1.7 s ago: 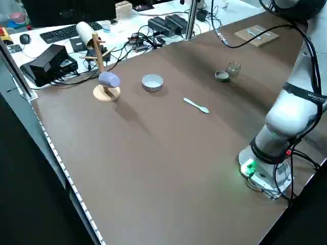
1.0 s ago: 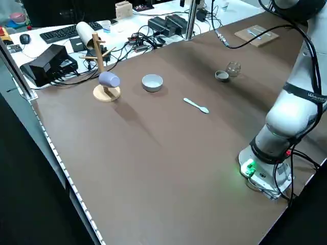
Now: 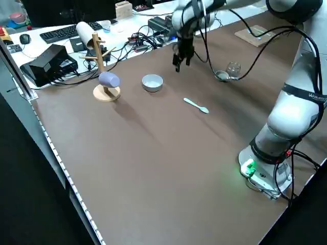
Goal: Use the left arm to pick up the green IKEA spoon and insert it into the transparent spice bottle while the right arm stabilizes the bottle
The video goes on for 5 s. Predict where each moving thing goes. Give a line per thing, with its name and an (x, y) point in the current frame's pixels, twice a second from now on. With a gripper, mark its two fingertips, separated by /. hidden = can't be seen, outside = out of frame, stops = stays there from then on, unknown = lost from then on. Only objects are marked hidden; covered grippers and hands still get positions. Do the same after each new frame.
light green plastic spoon: (197, 106) (197, 106) (197, 106) (197, 106) (197, 105) (198, 105) (196, 94) (194, 79) (192, 64) (190, 60) (188, 56)
left gripper: (178, 71)/(188, 65) (180, 82)/(188, 76) (181, 92)/(188, 87) (183, 102)/(189, 98) (184, 102)/(188, 98) (185, 101)/(188, 99) (184, 91)/(186, 89) (183, 75)/(185, 73) (181, 60)/(183, 58) (181, 54)/(185, 53) (183, 48)/(187, 48)
right gripper: outside outside outside (251, 38)/(266, 41) (245, 48)/(259, 51) (239, 58)/(251, 62) (235, 62)/(247, 67) (231, 65)/(243, 70) (228, 67)/(240, 73) stops

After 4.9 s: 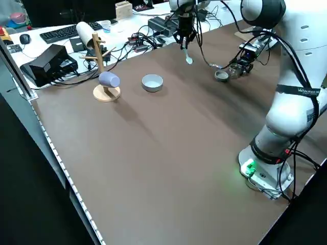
light green plastic spoon: (188, 56) hidden hidden hidden hidden hidden hidden hidden hidden (231, 63) (231, 64)
left gripper: (182, 49)/(186, 48) (193, 44)/(196, 44) (204, 39)/(207, 40) (214, 39)/(217, 40) (224, 42)/(226, 43) (225, 46)/(227, 47) (226, 50)/(228, 51) (227, 52)/(229, 54) (226, 54)/(228, 56) (225, 56)/(227, 58) (224, 56)/(228, 59)

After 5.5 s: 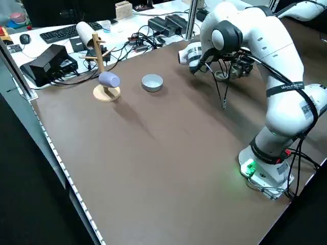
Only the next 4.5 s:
left gripper: (223, 55)/(230, 61) (216, 45)/(226, 47) (209, 35)/(223, 33) (200, 27)/(216, 24) (189, 24)/(205, 23) (186, 18)/(202, 18) (183, 15)/(198, 16) (179, 17)/(195, 17) (181, 14)/(197, 13) (184, 10)/(200, 7)
right gripper: (229, 69)/(238, 75) (230, 67)/(239, 72) (230, 64)/(241, 70) (232, 57)/(245, 61) (241, 40)/(254, 41) (252, 23)/(265, 23) (259, 13)/(271, 12) outside outside outside

